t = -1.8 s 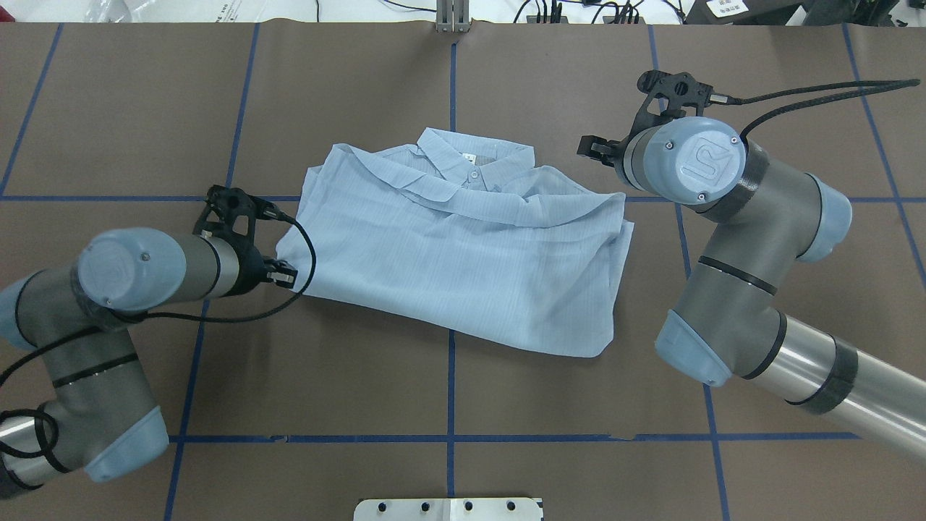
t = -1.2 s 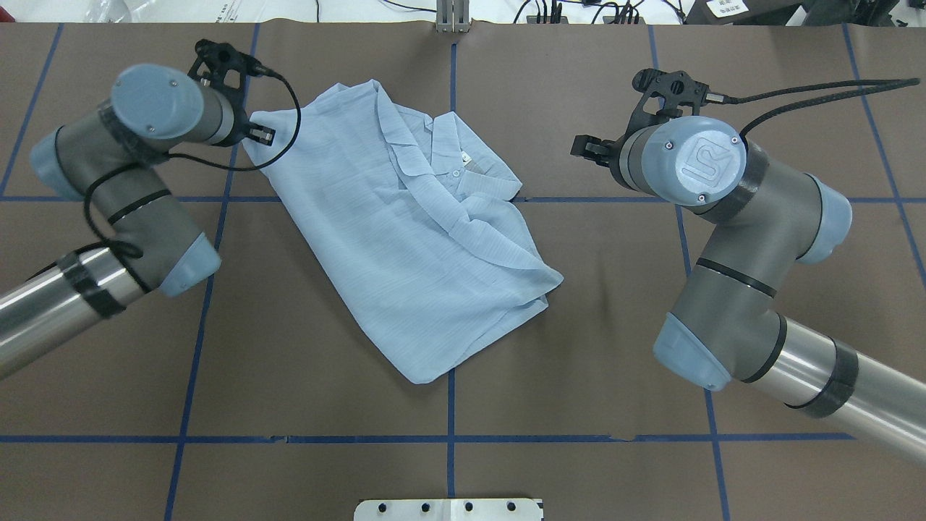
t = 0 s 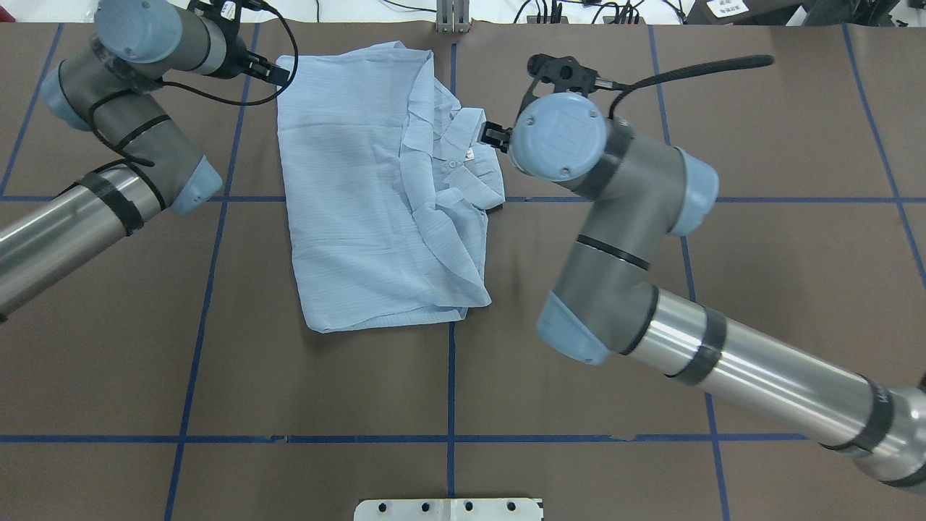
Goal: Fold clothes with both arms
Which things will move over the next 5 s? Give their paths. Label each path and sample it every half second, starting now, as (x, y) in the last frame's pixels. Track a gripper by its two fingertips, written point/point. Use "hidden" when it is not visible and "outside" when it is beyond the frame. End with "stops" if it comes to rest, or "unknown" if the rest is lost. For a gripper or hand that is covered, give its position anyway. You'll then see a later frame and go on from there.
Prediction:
robot's left gripper: (244, 56)/(282, 75) (215, 68)/(260, 90) (179, 78)/(225, 99) (139, 87)/(186, 106) (128, 92)/(174, 111) (130, 91)/(177, 110) (135, 87)/(182, 107) (145, 124)/(192, 135) (212, 228)/(258, 230) (277, 288)/(328, 284) (302, 315)/(344, 310)
robot's right gripper: (500, 144)/(554, 160) (407, 143)/(460, 151) (383, 164)/(431, 156) (399, 183)/(440, 164) (409, 180)/(446, 156) (452, 150)/(486, 117) (506, 155)/(547, 124) (488, 173)/(541, 164) (498, 183)/(551, 189) (503, 185)/(557, 193) (505, 186)/(558, 193)

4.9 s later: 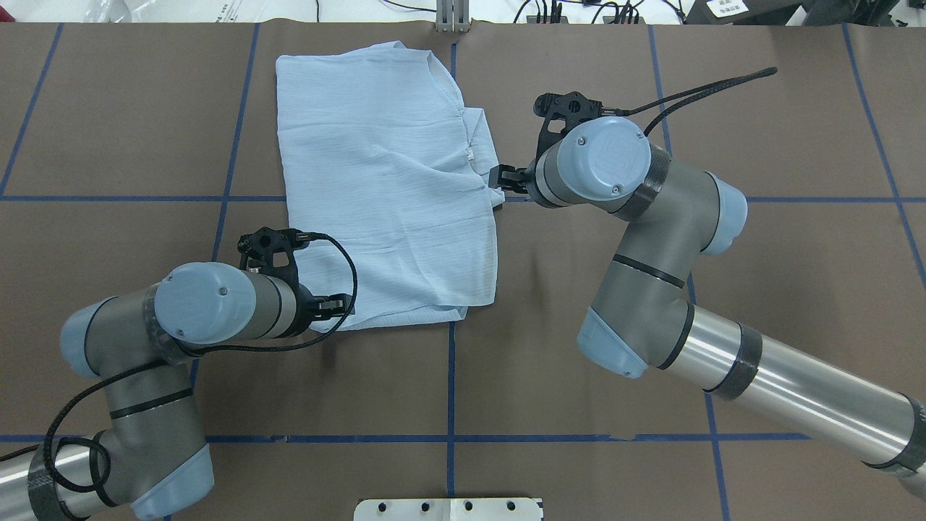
light blue shirt: (383, 191) (383, 191) (383, 191) (383, 191) (383, 191) (383, 191) (383, 191) (386, 196) (402, 224) (418, 252) (427, 277)
robot's left gripper: (301, 314)/(346, 309) (300, 318)/(338, 313) (320, 318)/(326, 317) (323, 317)/(324, 317) (323, 315)/(324, 315) (324, 314)/(325, 314) (324, 314)/(325, 314) (327, 314)/(327, 313) (342, 314)/(342, 314) (368, 359)/(369, 359) (382, 411)/(383, 411)
robot's right gripper: (505, 186)/(558, 193) (505, 187)/(558, 194) (503, 190)/(556, 198) (477, 222)/(522, 247) (449, 269)/(484, 301) (439, 291)/(471, 324) (434, 292)/(460, 321) (448, 304)/(448, 304) (481, 303)/(482, 303) (513, 347)/(514, 347) (511, 369)/(512, 369)

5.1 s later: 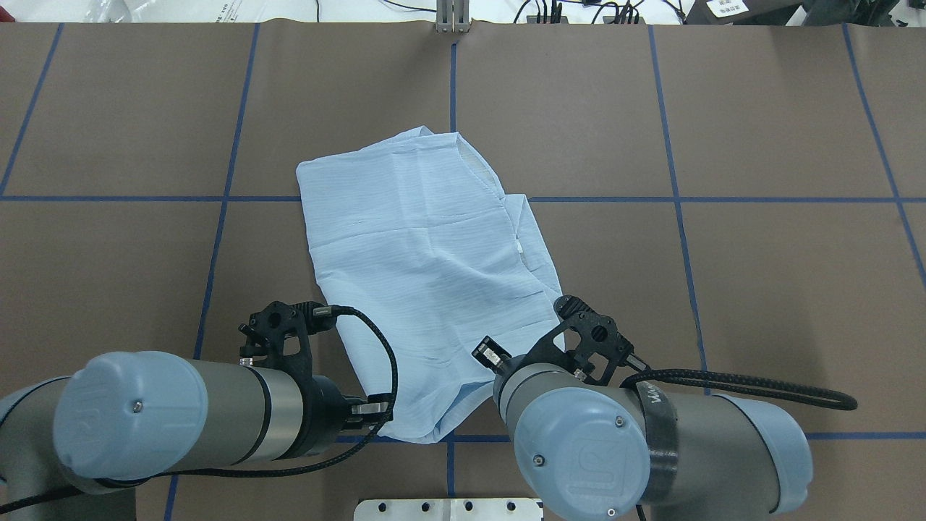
light blue shirt: (427, 279) (427, 278) (423, 239) (417, 222) (413, 214) (410, 208) (407, 201) stops
robot's left gripper: (381, 412)/(382, 412) (367, 379)/(368, 379) (332, 266)/(333, 266) (308, 188)/(309, 188) (309, 145)/(310, 145) (301, 145)/(302, 145) (278, 142)/(309, 144) (249, 142)/(300, 150) (193, 117)/(248, 136) (25, 68)/(78, 105) outside
robot's right gripper: (510, 368)/(510, 368) (486, 315)/(487, 315) (456, 223)/(457, 223) (423, 156)/(423, 156) (425, 138)/(425, 138) (430, 144)/(430, 144) (409, 126)/(436, 140) (394, 105)/(442, 130) (421, 97)/(473, 115) (538, 65)/(599, 71) (773, 106)/(838, 95)

